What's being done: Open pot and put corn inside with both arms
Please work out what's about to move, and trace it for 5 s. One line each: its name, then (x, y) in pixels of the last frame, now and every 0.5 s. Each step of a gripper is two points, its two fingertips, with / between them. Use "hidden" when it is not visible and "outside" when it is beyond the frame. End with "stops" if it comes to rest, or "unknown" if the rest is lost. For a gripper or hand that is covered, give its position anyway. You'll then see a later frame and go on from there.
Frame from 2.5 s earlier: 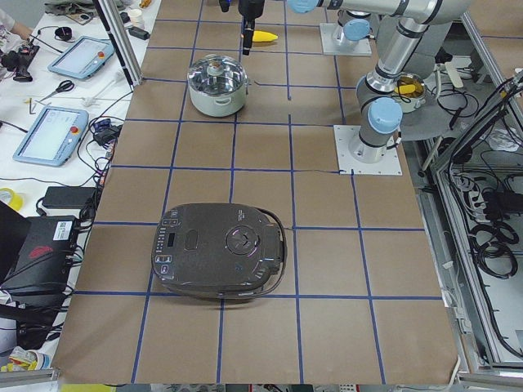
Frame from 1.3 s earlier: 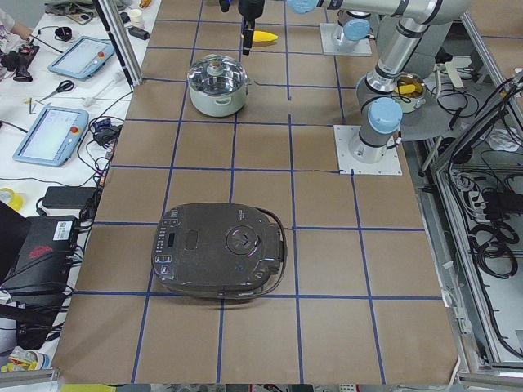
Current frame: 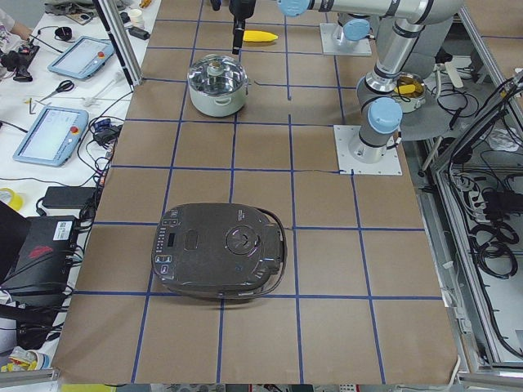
glass pot lid: (217, 73) (217, 73) (217, 73) (217, 73) (217, 73) (217, 73) (217, 72) (215, 78) (210, 104) (209, 131) (215, 161)
robot's left gripper: (235, 55)/(236, 38) (223, 55)/(225, 38) (214, 57)/(215, 41) (212, 70)/(214, 56) (213, 77)/(214, 63) (214, 76)/(215, 66) (214, 75)/(215, 67) (213, 71)/(214, 62) (205, 87)/(207, 78) (206, 141)/(208, 131) (212, 166)/(215, 156)

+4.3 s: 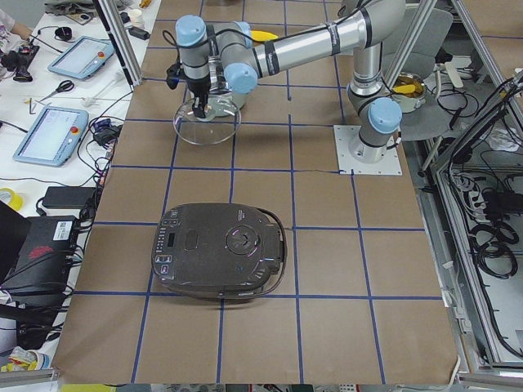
glass pot lid: (207, 120) (213, 150) (217, 170) stops
yellow corn cob: (259, 36) (259, 36) (259, 36) (259, 36) (259, 36) (259, 36) (259, 36) (259, 36) (252, 30) (242, 37) (231, 46)
robot's left gripper: (203, 122)/(206, 112) (210, 161)/(213, 151) (214, 169)/(216, 159) (217, 170)/(219, 160) (216, 154)/(220, 137) (231, 80)/(234, 63) (243, 53)/(243, 37) (233, 51)/(234, 35) (237, 53)/(237, 36) stops
robot's right gripper: outside outside outside outside (252, 18)/(254, 8) (255, 38)/(256, 28) (257, 44)/(258, 35) (257, 44)/(258, 39) (251, 37)/(252, 34) (237, 29)/(238, 26) (222, 39)/(224, 35)

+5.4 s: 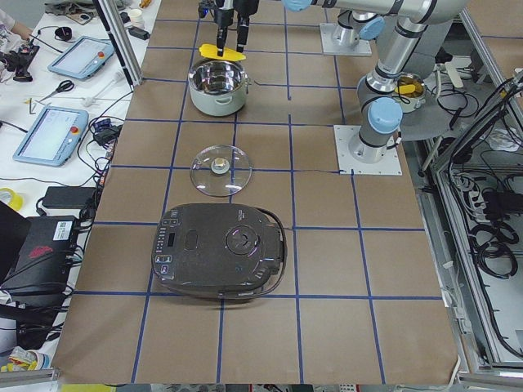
yellow corn cob: (221, 53) (219, 66) (217, 79) (216, 86) stops
robot's right gripper: (220, 61)/(221, 58) (215, 74)/(216, 71) (217, 72)/(218, 64) (225, 35)/(226, 24) (246, 7)/outside outside stops

